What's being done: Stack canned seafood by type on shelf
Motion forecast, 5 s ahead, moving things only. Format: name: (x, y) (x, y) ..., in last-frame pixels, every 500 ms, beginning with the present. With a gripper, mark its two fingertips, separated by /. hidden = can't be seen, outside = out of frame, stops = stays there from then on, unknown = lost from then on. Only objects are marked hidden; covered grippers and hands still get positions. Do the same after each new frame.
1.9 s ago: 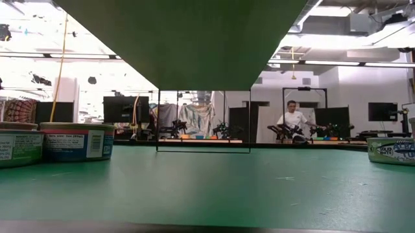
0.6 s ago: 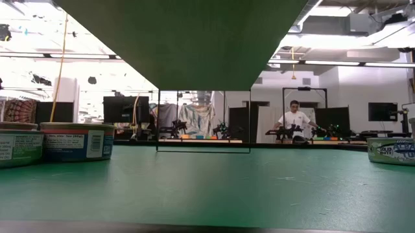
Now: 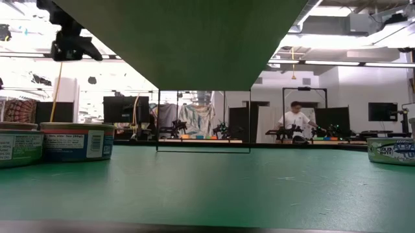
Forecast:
green albacore tuna can: (398, 151) (398, 151) (398, 151) (410, 152) (399, 151) (384, 150) (381, 150) (368, 140) (351, 145) stops
robot's left gripper: (105, 56)/(111, 37) (114, 56)/(121, 39) (118, 44)/(124, 26) (121, 34)/(127, 17) (123, 34)/(129, 17) (124, 32)/(130, 14) stops
robot's right gripper: outside (368, 89)/(359, 103) (378, 129)/(367, 136) (400, 147)/(391, 150) (383, 146)/(380, 148) (363, 137)/(361, 138) (361, 140)/(356, 143) (356, 144)/(356, 145) (345, 140)/(345, 140) (343, 135)/(343, 136) (343, 142)/(342, 143)

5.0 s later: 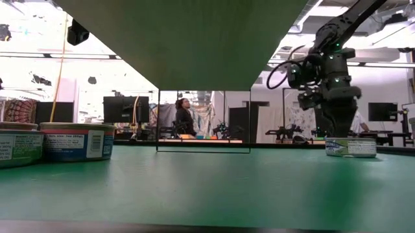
green albacore tuna can: (351, 148) (350, 148) (350, 148) (350, 148) (348, 142) (355, 137) (358, 135) (356, 135) (358, 135) (356, 122) hidden
robot's right gripper: (343, 142)/(342, 143) (344, 138)/(344, 138) (327, 113)/(327, 113) (343, 133)/(344, 136) (346, 141)/(346, 142) (356, 149)/(357, 149) (335, 125)/(336, 126) (347, 109)/(333, 113) (368, 126)/(349, 128) (369, 123)/(356, 125) (299, 1)/(282, 7)

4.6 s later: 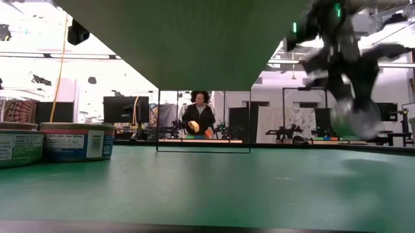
robot's left gripper: (125, 31)/(130, 14) (123, 12)/outside outside outside outside outside outside outside outside outside outside
robot's right gripper: (365, 110)/(351, 113) outside outside outside outside outside outside outside outside/(370, 38) outside outside

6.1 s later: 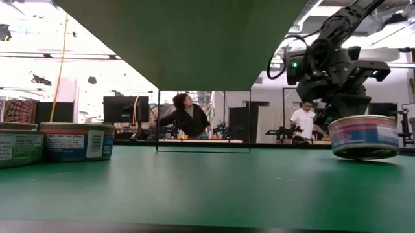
blue and pink salmon can: (364, 137) (359, 144) (357, 146) (357, 146) (357, 146) (358, 146) (358, 146) (358, 146) (355, 145) (341, 139) (340, 135)
robot's right gripper: (351, 138)/(351, 138) (337, 130)/(336, 130) (342, 124)/(336, 132) (350, 133)/(347, 137) (353, 139)/(350, 142) (339, 142)/(339, 142) (353, 133)/(351, 135) (348, 126)/(344, 132) (347, 139)/(347, 140) (338, 143)/(338, 144) (345, 147)/(345, 148)

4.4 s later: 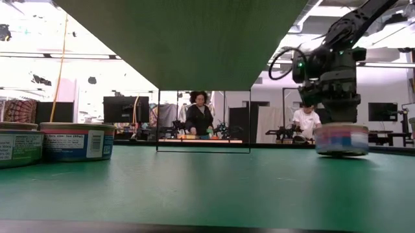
blue and pink salmon can: (342, 140) (339, 135) (343, 135) (344, 135) (344, 135) (346, 134) (351, 131) hidden hidden hidden hidden
robot's right gripper: (337, 139)/(337, 140) (345, 152)/(345, 153) (336, 112)/(336, 115) (329, 100)/(333, 109) (325, 108)/(331, 112) (343, 131)/(345, 134) (342, 90)/(330, 97) outside outside outside (221, 5)/outside

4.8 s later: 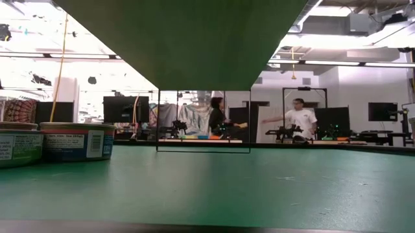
robot's left gripper: outside outside outside outside outside outside outside outside outside outside (77, 56)/(73, 44)
robot's right gripper: (220, 2)/outside outside (227, 3)/outside (232, 5)/outside (303, 1)/(282, 24) outside outside outside outside outside (351, 8)/(342, 32)

